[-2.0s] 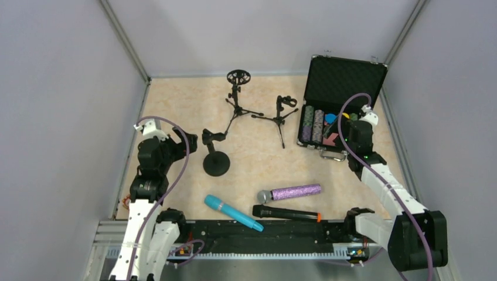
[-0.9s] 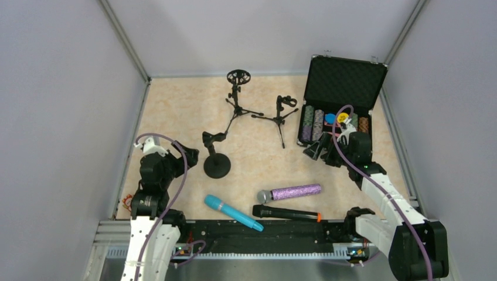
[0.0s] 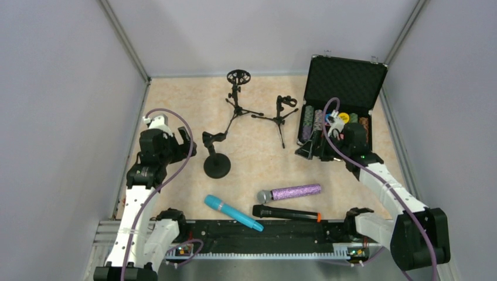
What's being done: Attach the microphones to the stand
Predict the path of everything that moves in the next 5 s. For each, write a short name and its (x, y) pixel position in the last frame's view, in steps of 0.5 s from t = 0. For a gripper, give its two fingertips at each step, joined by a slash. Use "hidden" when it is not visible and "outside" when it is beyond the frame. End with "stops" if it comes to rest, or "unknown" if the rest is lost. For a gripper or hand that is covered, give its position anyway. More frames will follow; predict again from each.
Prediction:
robot's right gripper: (296, 152)/(310, 153) (267, 157)/(281, 150) (254, 169)/(266, 157) (246, 187)/(255, 169) (244, 185)/(254, 167) (244, 185)/(253, 167) (246, 184)/(256, 167) (256, 187)/(268, 171) (266, 200)/(279, 185) (272, 214)/(282, 202) (274, 222)/(283, 209)

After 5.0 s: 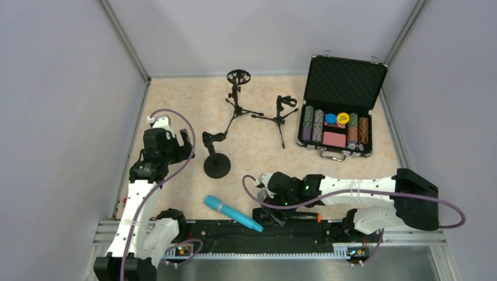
black microphone with orange end: (286, 214) (284, 215) (280, 205) (275, 193) (269, 185) (275, 182) (276, 182) (276, 182) (276, 181) (275, 175) (270, 167)
purple glitter microphone: (289, 192) hidden (288, 177) (289, 166) (290, 153) (289, 155) (289, 155) (289, 155) (289, 155) hidden hidden
robot's right gripper: (274, 222)/(283, 209) (273, 217)/(278, 209) (271, 204)/(276, 197) (267, 185)/(274, 181) (260, 184)/(270, 178) (257, 185)/(273, 169) (264, 182)/(276, 171) (270, 183)/(277, 177) (269, 182)/(275, 177) (267, 172)/(274, 166) (263, 166)/(269, 161)

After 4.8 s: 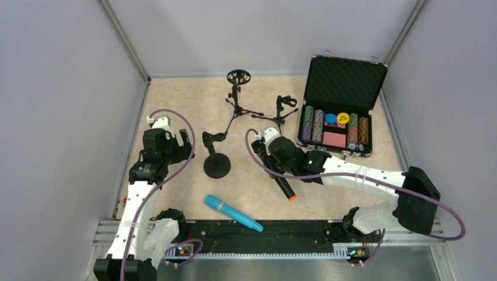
black microphone with orange end: (273, 169) (265, 164) (262, 160) (259, 158) (259, 160) (259, 161) (259, 161) (260, 159) (267, 146) (275, 136) (278, 134)
black round-base microphone stand: (215, 155) (215, 155) (215, 155) (215, 155) (215, 155) (215, 155) (215, 155) (221, 155) (235, 157) (245, 159) (248, 159)
robot's left gripper: (170, 153)/(192, 148) (169, 153)/(191, 147) (169, 135)/(191, 131) (187, 106)/(207, 113) (204, 117)/(218, 132) (206, 130)/(218, 149) (209, 130)/(219, 145) (216, 132)/(220, 139) (235, 135)/(237, 144) (248, 137)/(250, 146) (249, 132)/(252, 151)
robot's right gripper: (266, 167)/(273, 162) (257, 163)/(263, 157) (254, 158)/(260, 152) (251, 159)/(256, 152) (250, 160)/(255, 153) (251, 161)/(256, 155) (252, 161)/(257, 155) (253, 159)/(258, 152) (259, 148)/(264, 142) (270, 131)/(276, 126) (272, 132)/(278, 127)

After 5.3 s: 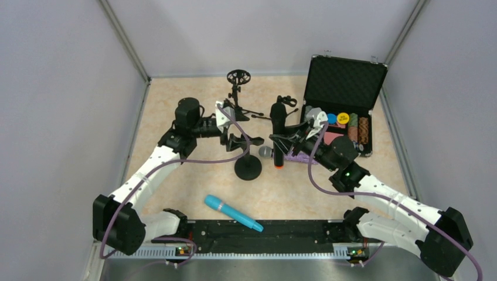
black microphone with orange end: (278, 134) (269, 132) (267, 128) (277, 123) (287, 118) (280, 119) (276, 120) (273, 120) (270, 121) (265, 124) (263, 124)
robot's left gripper: (250, 120)/(253, 141) (250, 119)/(252, 141) (248, 128)/(249, 150) (248, 125)/(250, 148) (250, 126)/(254, 148) (248, 127)/(253, 149) (250, 129)/(255, 152) (249, 130)/(255, 150) (251, 135)/(253, 142) stops
robot's right gripper: (271, 133)/(277, 127) (261, 135)/(265, 127) (259, 126)/(264, 119) (273, 125)/(279, 119) (281, 117)/(287, 111) (272, 118)/(278, 111) (269, 120)/(274, 113) (268, 122)/(273, 114) (263, 123)/(266, 115) (257, 126)/(261, 119) (255, 126)/(260, 119)

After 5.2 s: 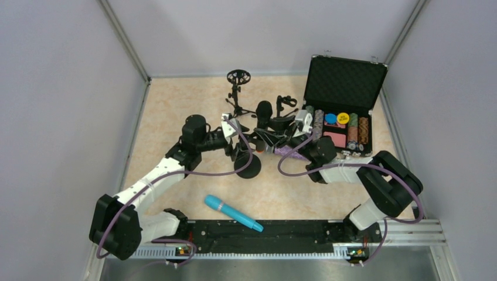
robot's left gripper: (249, 130)/(255, 149) (248, 131)/(254, 149) (250, 135)/(253, 142) (249, 133)/(253, 143) (250, 131)/(256, 149) (250, 129)/(256, 149) (244, 122)/(252, 144) (234, 120)/(246, 141) (225, 141)/(239, 157) (233, 148)/(245, 164) (242, 143)/(249, 158)
robot's right gripper: (255, 127)/(259, 119) (255, 127)/(259, 119) (250, 130)/(255, 122) (250, 128)/(254, 121) (248, 130)/(253, 122) (247, 136)/(259, 118) (263, 144)/(279, 124) (275, 150)/(291, 129) (273, 158)/(288, 139) (273, 162)/(287, 144) (271, 164)/(285, 145)

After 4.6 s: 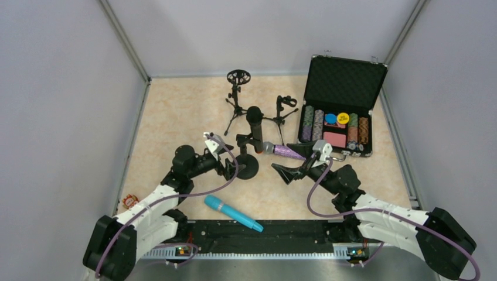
black microphone with orange end: (256, 128) (256, 128) (257, 128) (258, 129) (262, 127) (266, 128) (275, 128) (282, 126) (284, 124) (283, 123) (280, 120)
black round-base microphone stand: (245, 158) (245, 158) (245, 159) (245, 160) (243, 160) (250, 158) (260, 160) (265, 157) (265, 157) (264, 155) (263, 153)
robot's left gripper: (234, 148)/(245, 164) (243, 142)/(250, 157) (247, 141)/(251, 150) (249, 144)/(250, 149) (249, 144)/(251, 149) (253, 143)/(254, 149) (264, 142)/(266, 149) (269, 140)/(271, 147) (269, 138)/(271, 145) (269, 136)/(271, 143) (267, 134)/(269, 140)
robot's right gripper: (272, 163)/(286, 144) (271, 164)/(284, 146) (270, 164)/(284, 146) (270, 166)/(282, 147) (267, 173)/(276, 151) (264, 175)/(271, 153) (259, 173)/(265, 152) (259, 171)/(264, 155) (260, 167)/(265, 154) stops

